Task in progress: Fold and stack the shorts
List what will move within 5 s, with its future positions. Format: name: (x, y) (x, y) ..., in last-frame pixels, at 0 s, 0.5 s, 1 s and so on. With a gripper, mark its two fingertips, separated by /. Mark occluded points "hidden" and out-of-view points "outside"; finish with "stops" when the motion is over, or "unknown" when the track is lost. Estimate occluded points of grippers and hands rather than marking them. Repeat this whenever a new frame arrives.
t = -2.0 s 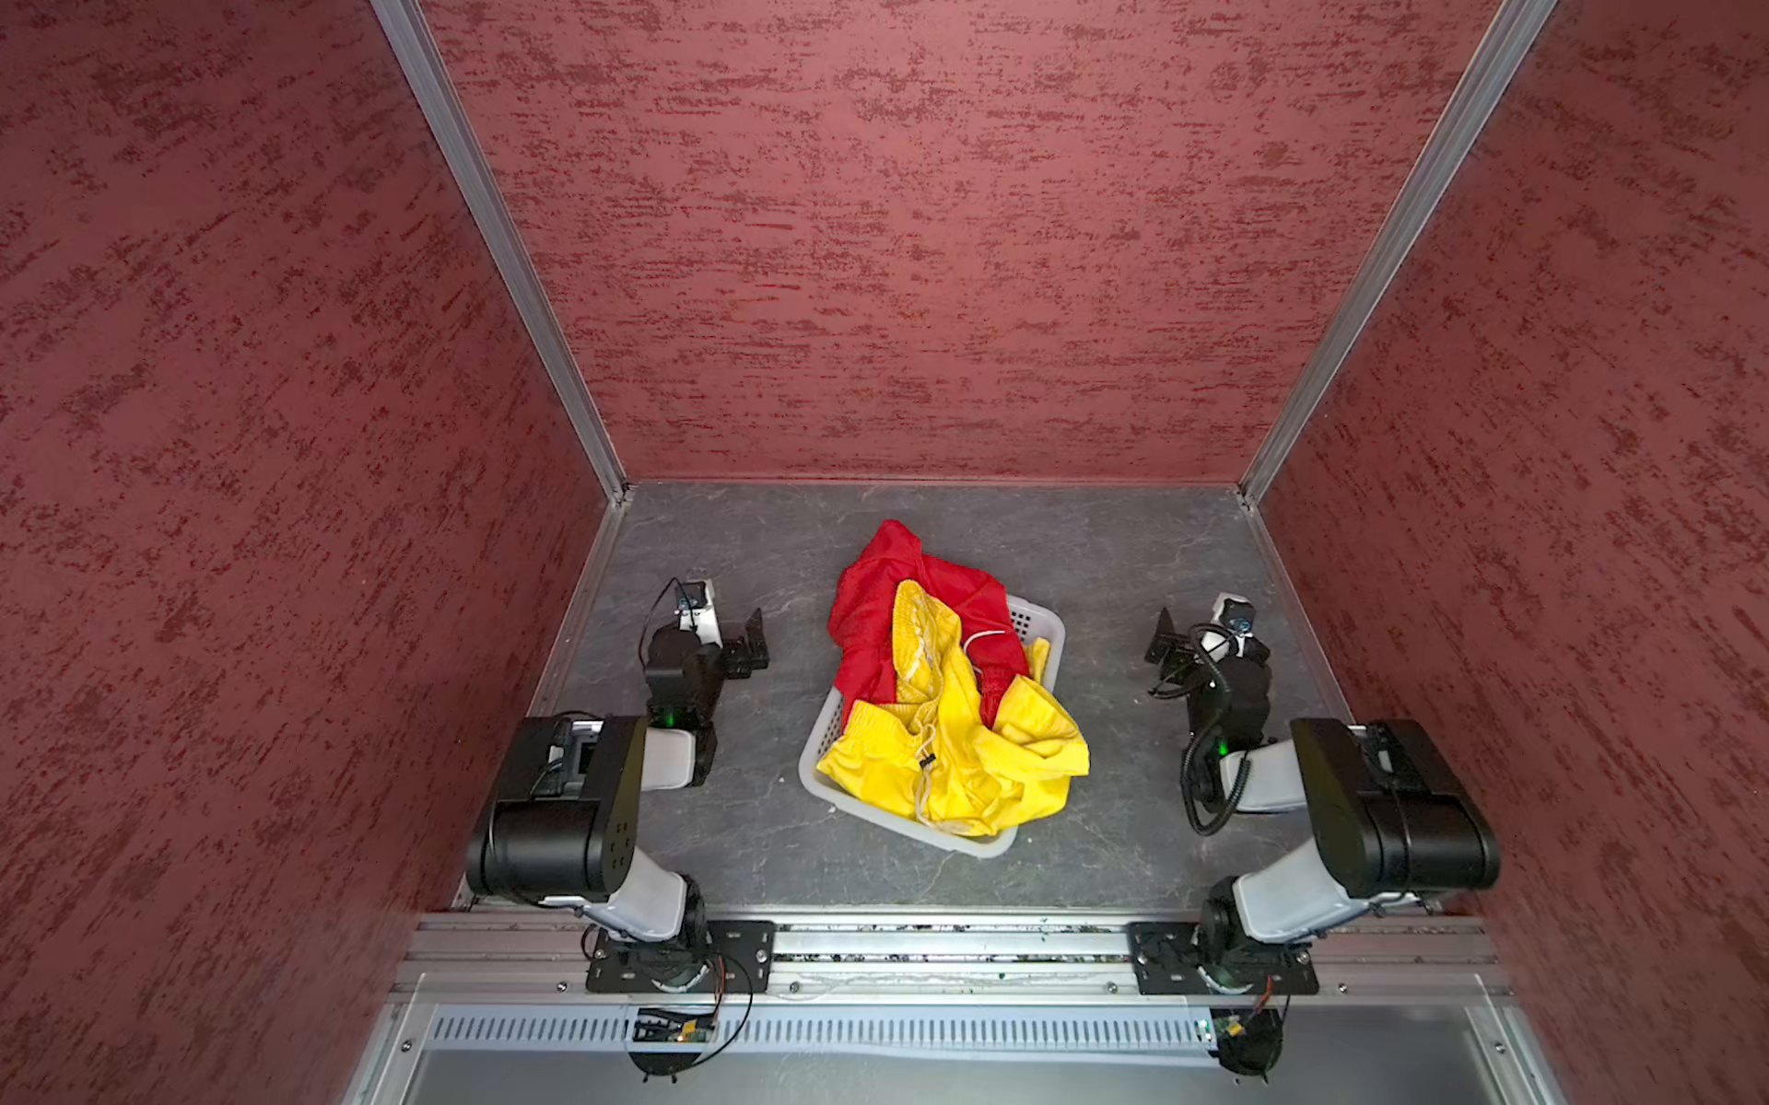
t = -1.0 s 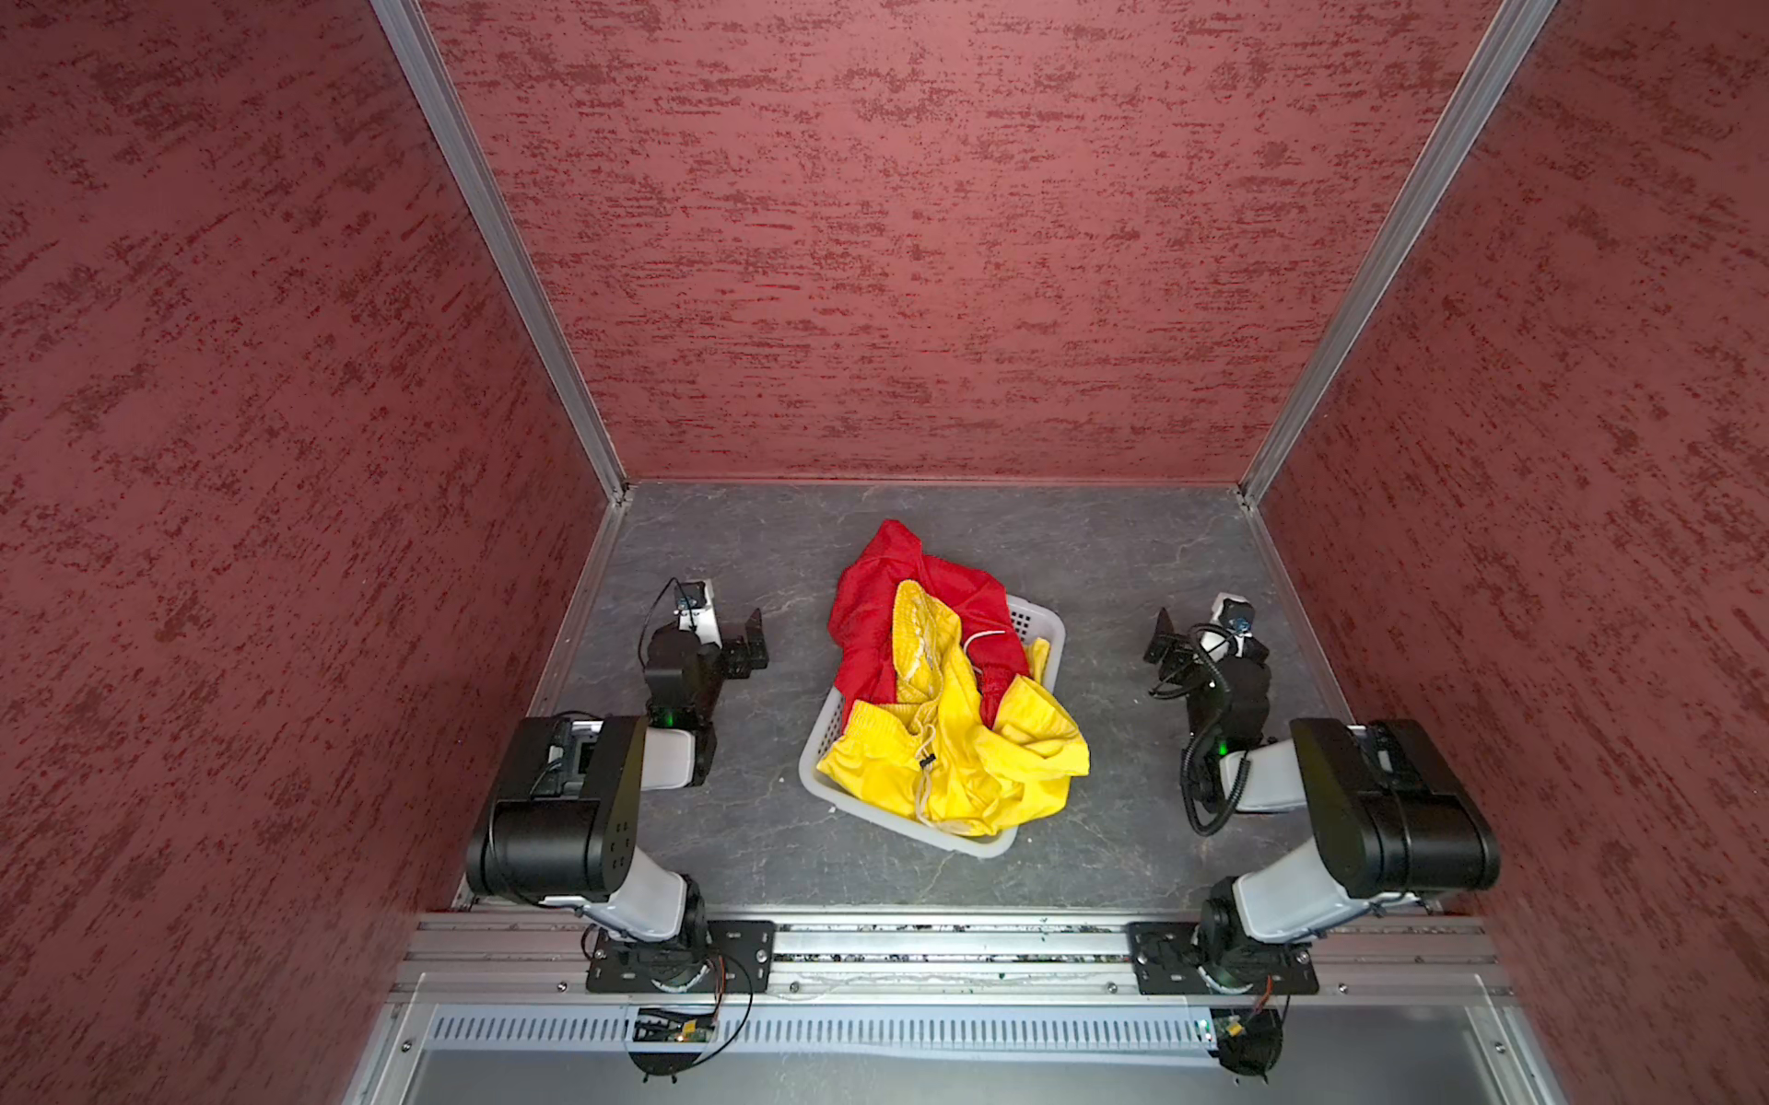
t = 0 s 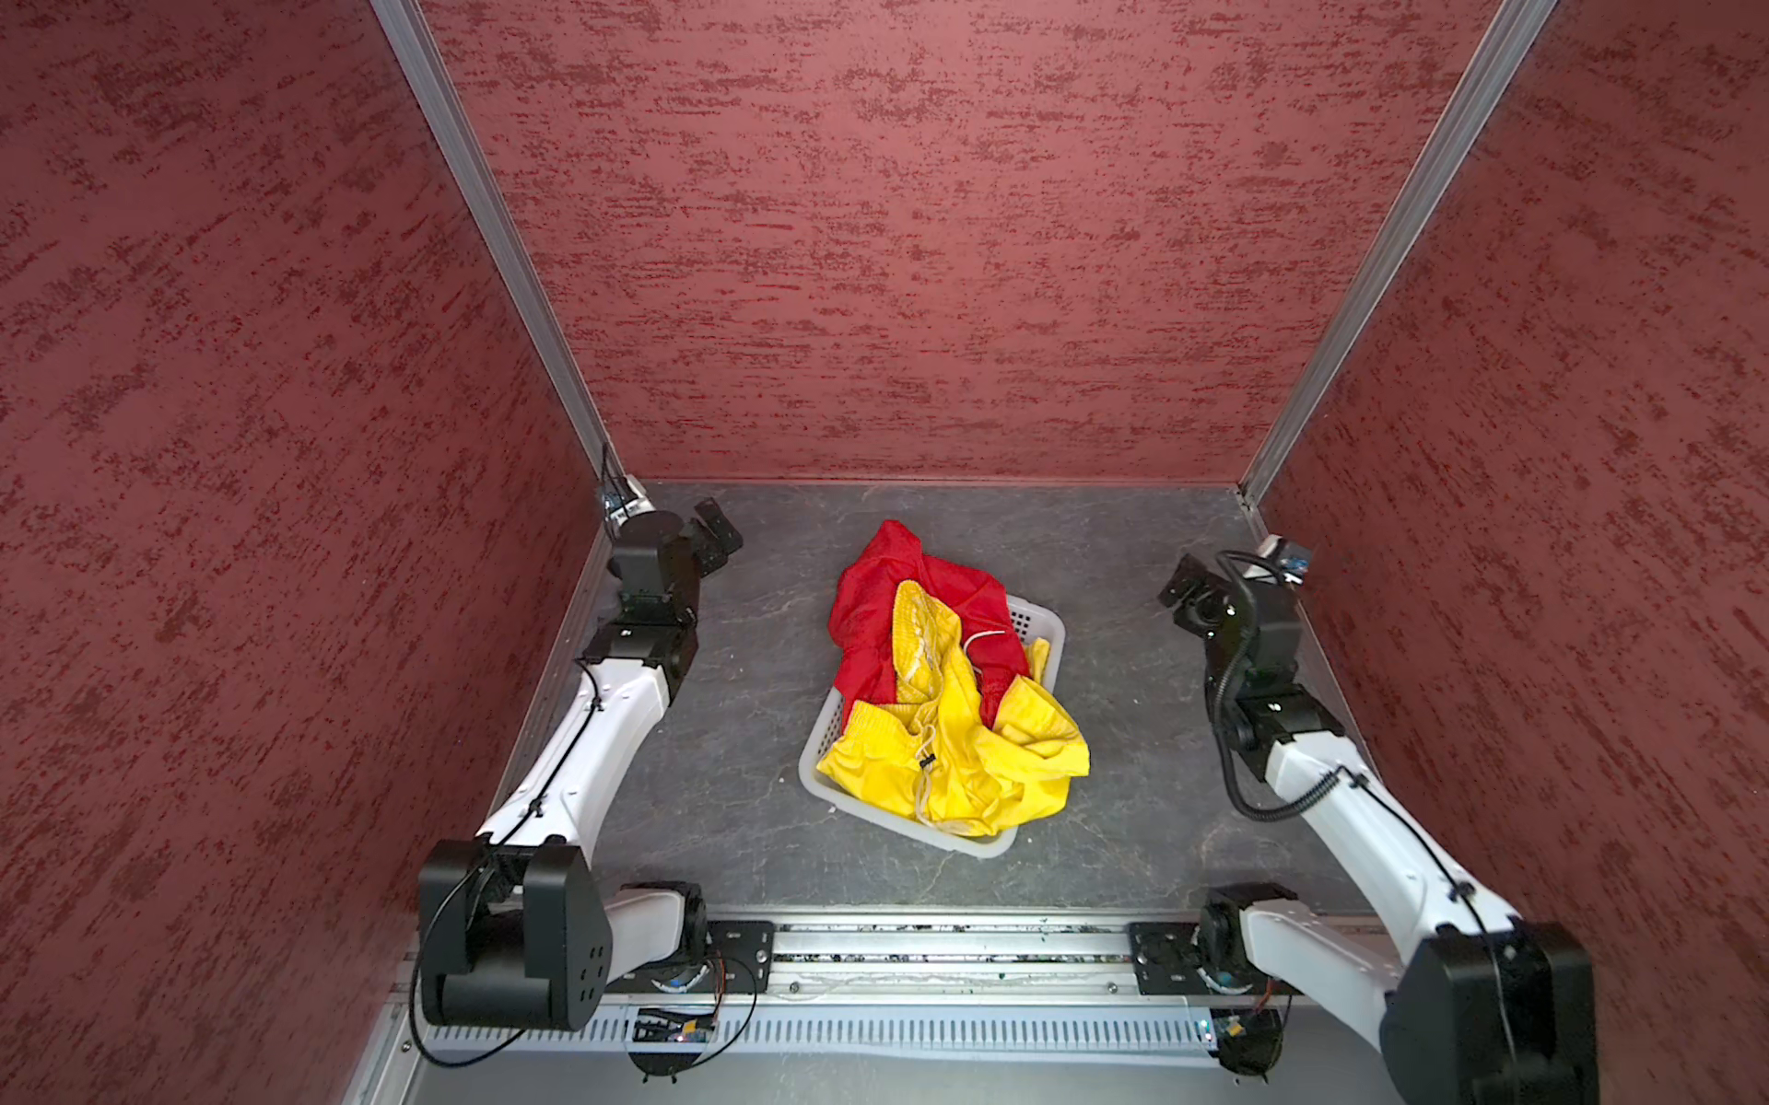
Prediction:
yellow shorts: (948, 727) (948, 727) (948, 727) (999, 724) (1053, 729) (1057, 730) (1085, 732) (1122, 675) (1153, 563) (1228, 499) (1126, 434)
red shorts: (923, 616) (923, 616) (923, 616) (985, 612) (1075, 624) (1078, 624) (1099, 622) (1159, 611) (1166, 577) stops
white plastic basket: (932, 710) (932, 710) (932, 710) (990, 705) (1053, 710) (1057, 710) (1087, 707) (1138, 661) (1139, 598) (1143, 590) (1155, 586)
robot's left gripper: (650, 539)/(712, 504) (762, 615)/(795, 599) (811, 727)/(838, 715) (880, 682)/(900, 677) (919, 522)/(956, 509) (849, 664)/(893, 655) (934, 711)/(957, 707) (992, 618)/(1012, 612) (953, 561)/(980, 549) (997, 621)/(1015, 615) (1033, 618)/(1051, 612)
robot's right gripper: (1184, 557)/(1250, 591) (1055, 601)/(1098, 612) (1038, 630)/(1062, 637) (1103, 638)/(1109, 643) (1182, 682)/(1203, 718) (1189, 605)/(1243, 637) (1080, 629)/(1123, 643) (1129, 560)/(1130, 561) (1195, 392)/(1196, 393) (1276, 260)/(1277, 260) (1269, 154)/(1270, 154)

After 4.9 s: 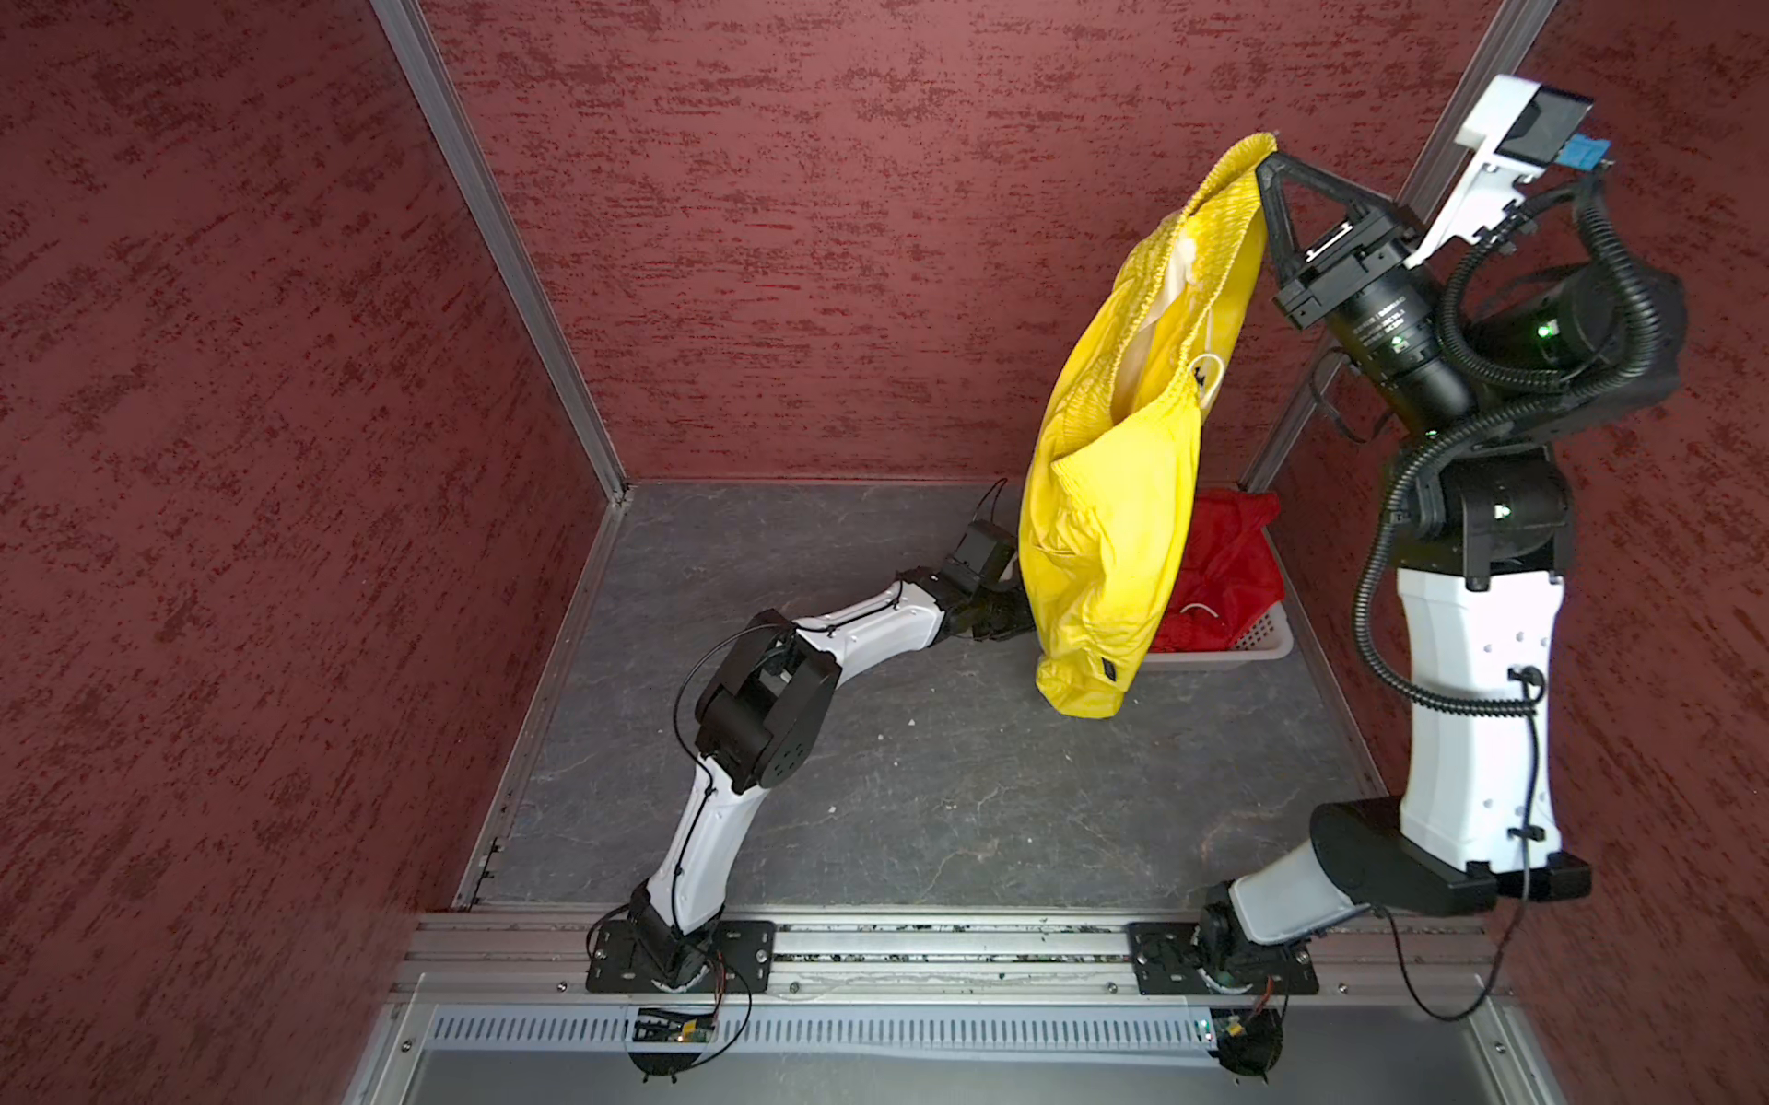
yellow shorts: (1128, 439) (1117, 398) (1027, 531) (960, 622) (926, 652) (893, 682) (893, 682) (892, 682) (890, 682) (837, 649) (791, 622)
robot's left gripper: (1035, 619)/(1052, 614) (960, 553)/(1003, 534) (829, 512)/(882, 496) (716, 567)/(738, 556) (699, 676)/(724, 637) (686, 655)/(711, 615) (699, 612)/(721, 580) (706, 597)/(716, 576) (717, 579)/(718, 578) (695, 493)/(695, 491) (696, 488)/(697, 487)
robot's right gripper: (1276, 159)/(1277, 159) (1266, 124)/(1266, 124) (1115, 230)/(1115, 230) (805, 552)/(817, 550) (845, 584)/(890, 575) (882, 636)/(917, 630) (888, 683)/(921, 679) (880, 691)/(912, 690) (879, 696)/(901, 696) (912, 654)/(945, 656) (949, 560)/(967, 562)

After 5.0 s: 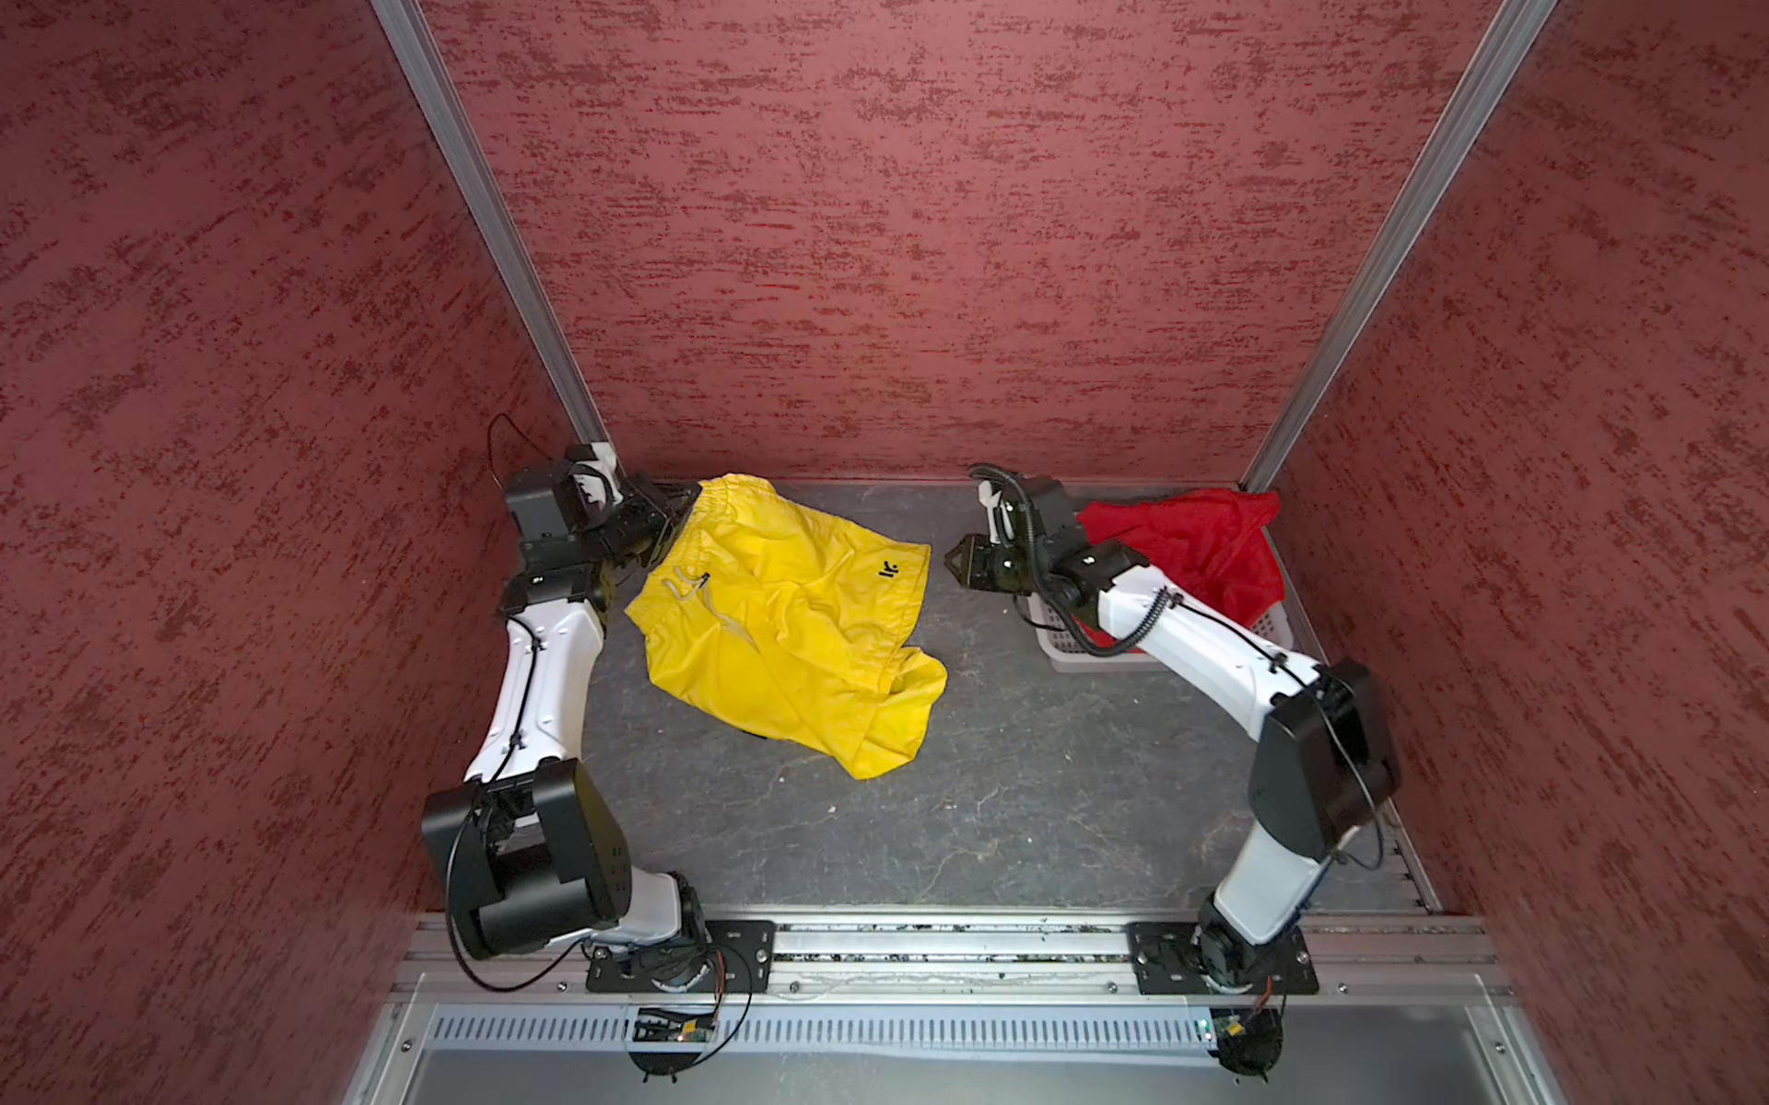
yellow shorts: (791, 622) (796, 628) (799, 633) (799, 633) (799, 633) (800, 632) (801, 630) (850, 561) (1009, 486) (1083, 493) (953, 586)
red shorts: (1166, 569) (1166, 569) (1168, 569) (1201, 576) (1235, 583) stops
white plastic basket: (1155, 586) (1155, 586) (1157, 586) (1190, 591) (1225, 597) stops
robot's left gripper: (696, 488)/(697, 487) (695, 489)/(696, 488) (694, 493)/(695, 492) (695, 493)/(696, 492) (695, 495)/(696, 494) (696, 496)/(697, 495) (694, 497)/(695, 496) (660, 445)/(660, 444) (681, 353)/(682, 352) (745, 379)/(746, 379) (772, 472)/(773, 471)
robot's right gripper: (949, 560)/(967, 562) (928, 551)/(953, 555) (921, 553)/(950, 558) (1005, 560)/(1035, 570) (929, 525)/(959, 534) (901, 547)/(927, 556) (918, 540)/(919, 541) (1089, 394)/(1089, 394) (1332, 282)/(1333, 283) (1506, 220)/(1507, 221) (1144, 360)/(1145, 360)

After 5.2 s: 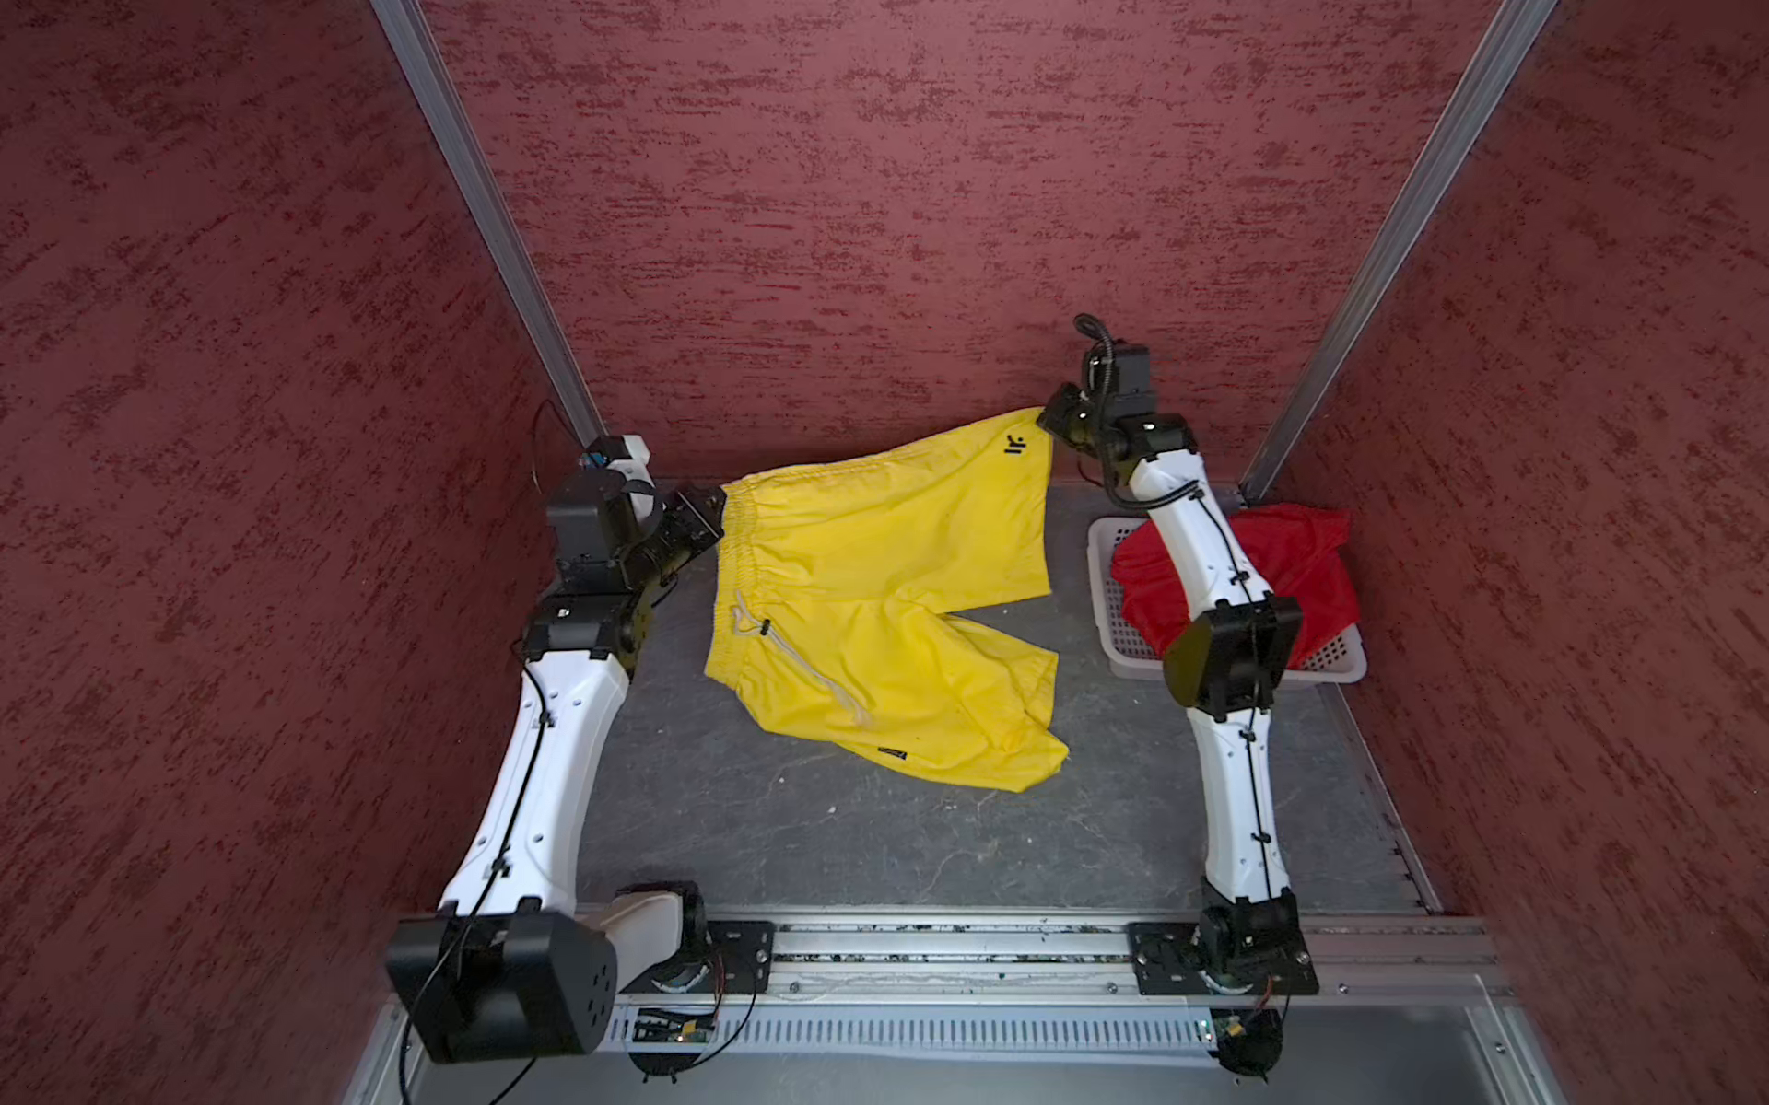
yellow shorts: (890, 599) (837, 624) (832, 630) (832, 630) (832, 630) (836, 627) (847, 618) (857, 611) stops
robot's left gripper: (723, 492)/(724, 492) (679, 520)/(681, 518) (588, 571)/(615, 527) (753, 630)/(765, 620) (806, 707)/(815, 701) (802, 715)/(811, 709) (809, 710)/(817, 705) (819, 697)/(826, 692) (814, 700)/(831, 689) (733, 645)/(751, 630) (705, 705)/(711, 698)
robot's right gripper: (1057, 407)/(1058, 407) (965, 450)/(989, 460) (953, 493)/(984, 494) (955, 654)/(990, 652) (952, 655)/(976, 665) (964, 649)/(986, 663) (966, 609)/(967, 610) (995, 506)/(1007, 521) (1003, 557)/(1026, 567) (1011, 696)/(1037, 701) (1024, 737)/(1027, 737)

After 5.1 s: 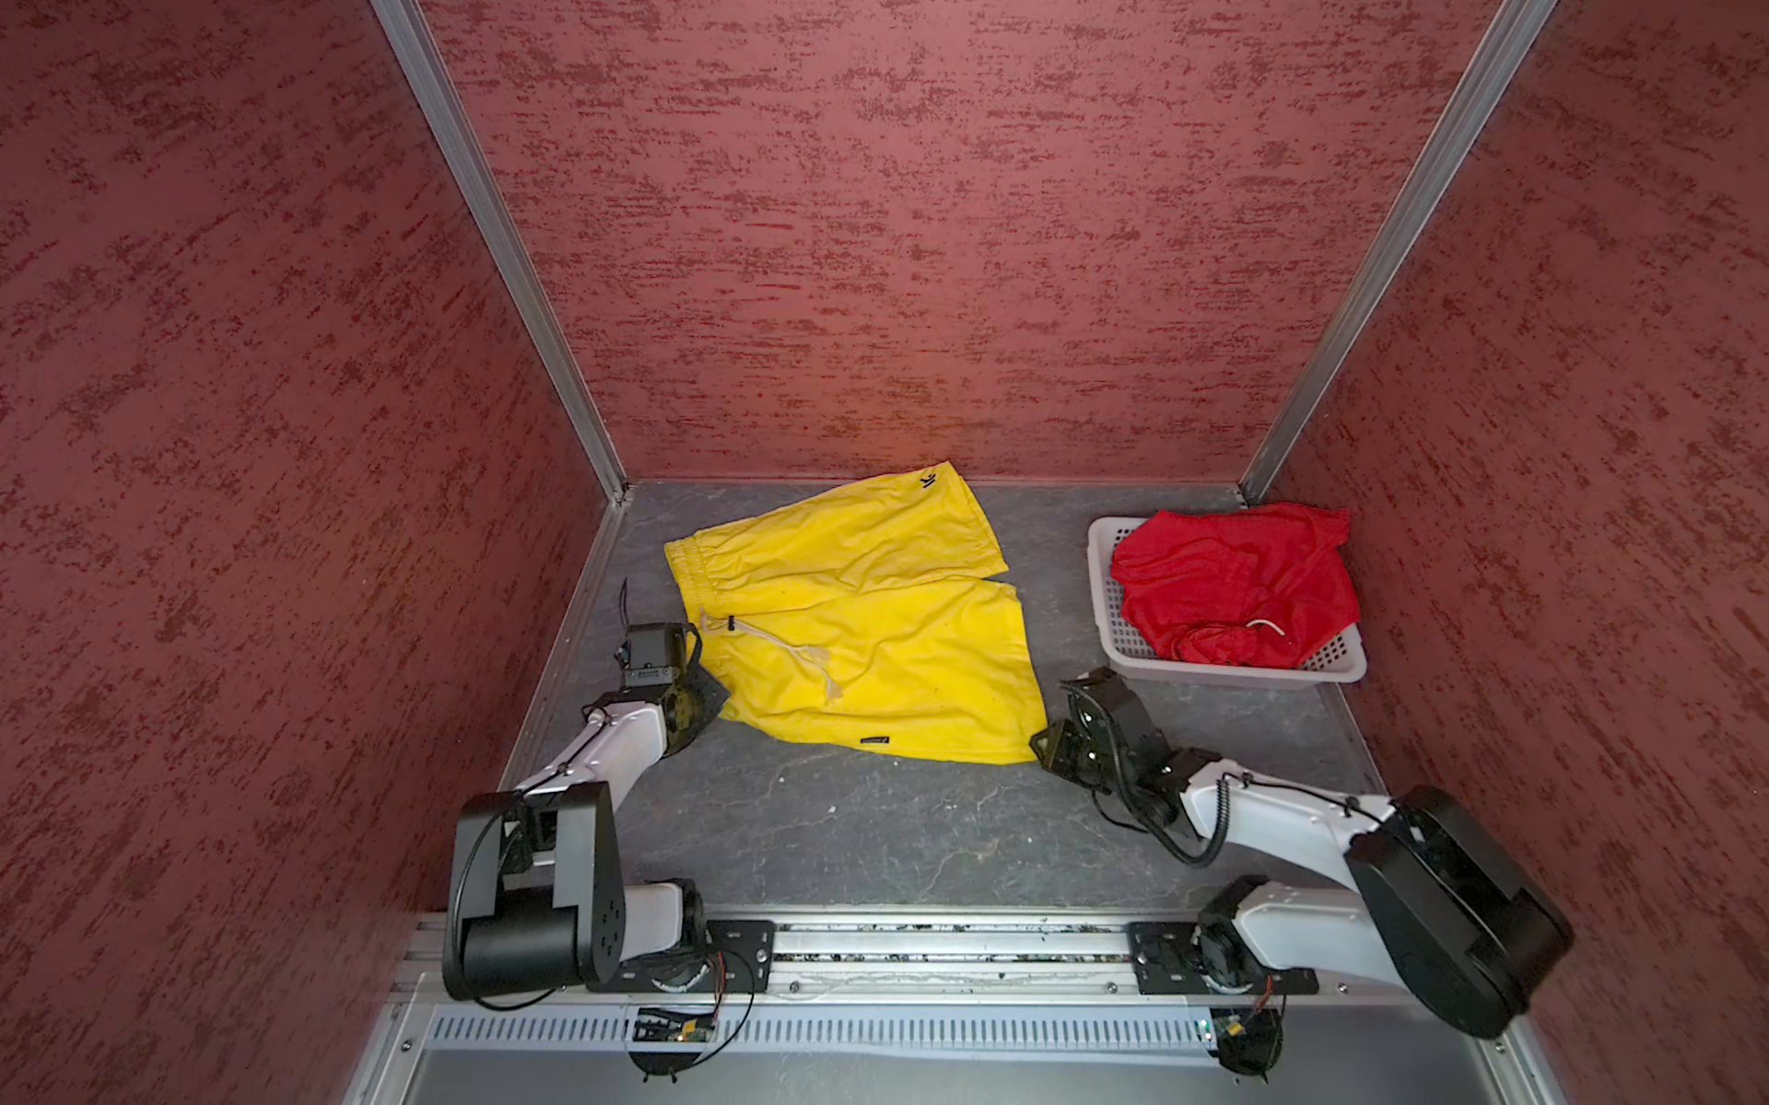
yellow shorts: (865, 622) (865, 622) (865, 622) (879, 636) (896, 654) (909, 669) (909, 669) (909, 668) (909, 666) (898, 660) (890, 660)
robot's left gripper: (703, 707)/(708, 701) (673, 717)/(680, 709) (679, 713)/(694, 697) (685, 649)/(705, 628) (679, 587)/(698, 565) (701, 598)/(716, 580) (694, 579)/(717, 549) (713, 572)/(728, 551) (723, 551)/(724, 550) (701, 540)/(702, 539) (695, 558)/(696, 557)
robot's right gripper: (1031, 743)/(1047, 750) (1034, 644)/(1053, 651) (974, 693)/(995, 694) (985, 753)/(1006, 754) (986, 635)/(1022, 638) (1015, 527)/(1040, 534) (993, 495)/(1018, 505) (994, 490)/(1014, 500) (1001, 494)/(1002, 494) (1015, 489)/(1016, 489) (1011, 547)/(1011, 547)

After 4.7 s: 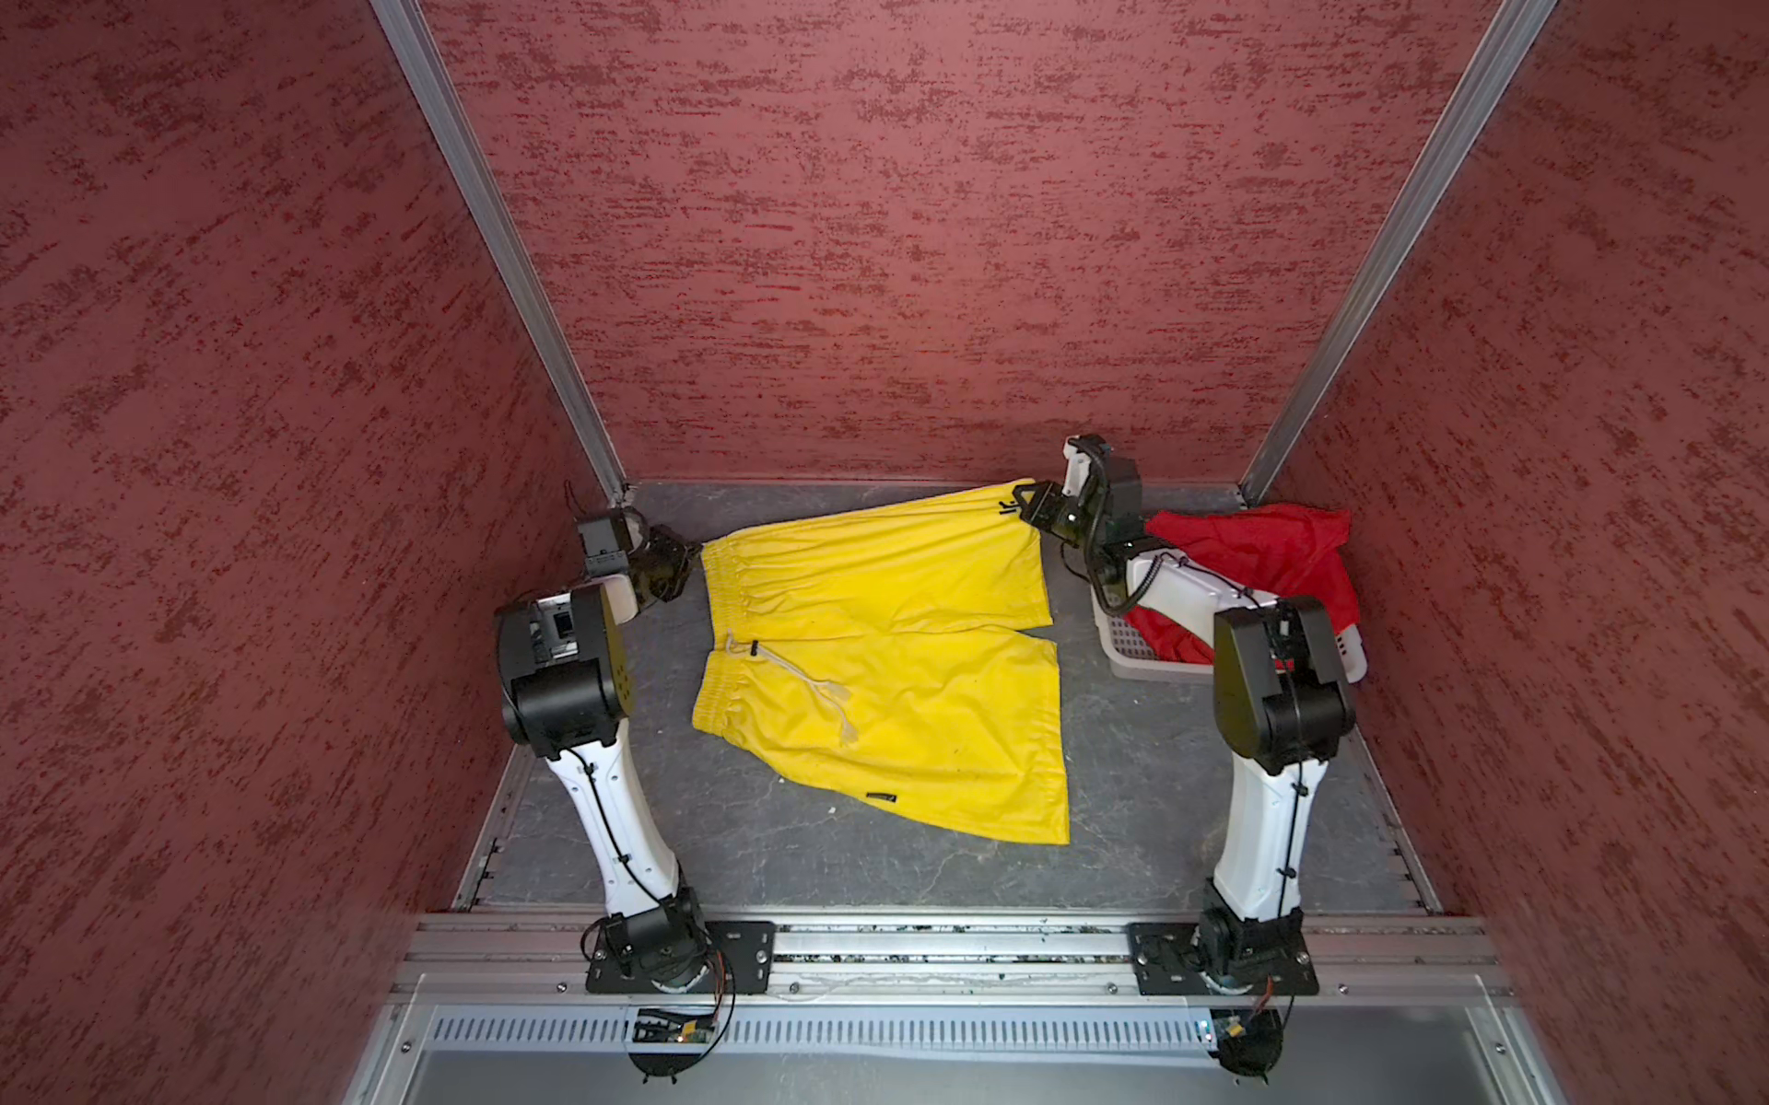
yellow shorts: (893, 657) (889, 662) (884, 666) (884, 666) (884, 666) (884, 666) (884, 666) (884, 663) (882, 641) (862, 649) (854, 632)
robot's left gripper: (697, 546)/(698, 545) (689, 553)/(689, 552) (687, 546)/(687, 545) (676, 548)/(682, 510) (694, 580)/(704, 550) (704, 722)/(730, 691) (707, 778)/(737, 742) (718, 755)/(735, 734) (712, 720)/(713, 718) (685, 676)/(687, 675) (676, 643)/(678, 642)
robot's right gripper: (1020, 487)/(1021, 488) (1009, 560)/(1009, 560) (1022, 512)/(1027, 513) (1009, 474)/(1031, 482) (974, 569)/(1006, 568) (971, 796)/(1011, 773) (998, 856)/(1042, 833) (991, 839)/(1014, 828) (1039, 802)/(1040, 802) (1054, 696)/(1056, 696) (1019, 568)/(1021, 567)

